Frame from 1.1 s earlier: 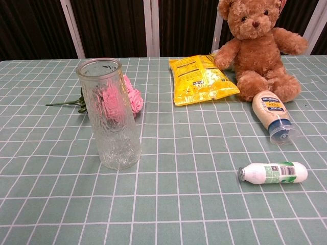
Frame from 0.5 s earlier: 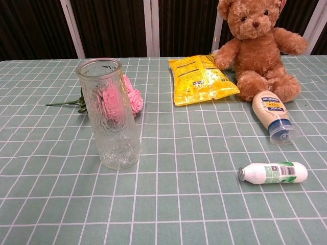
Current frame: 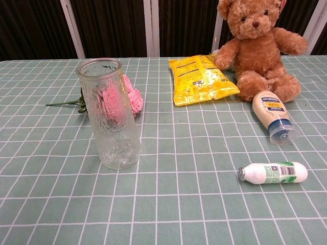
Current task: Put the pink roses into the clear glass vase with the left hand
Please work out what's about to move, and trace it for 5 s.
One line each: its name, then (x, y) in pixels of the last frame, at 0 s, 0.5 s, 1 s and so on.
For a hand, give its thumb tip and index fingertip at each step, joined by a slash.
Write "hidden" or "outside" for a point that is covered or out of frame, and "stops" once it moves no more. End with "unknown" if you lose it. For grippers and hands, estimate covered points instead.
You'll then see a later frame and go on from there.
pink rose bouquet: (104, 100) (104, 100) (104, 100) (104, 100) (104, 100) (105, 100) (108, 99) (101, 78) (63, 30) (53, 2) (80, 1)
left robot hand: outside outside (33, 96)/(51, 54) (64, 107)/(84, 66) (89, 109)/(109, 71) (105, 111)/(119, 79) (113, 110)/(121, 84) (99, 87)/(109, 64) outside outside outside

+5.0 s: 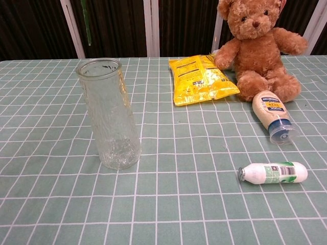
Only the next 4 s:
pink rose bouquet: (82, 1) (96, 3) (99, 8) (101, 27) (95, 37) (86, 42) (84, 45) stops
left robot hand: outside outside outside (117, 24)/(105, 6) (101, 23)/(87, 5) (61, 36)/(49, 11) (26, 57)/(18, 20) outside outside

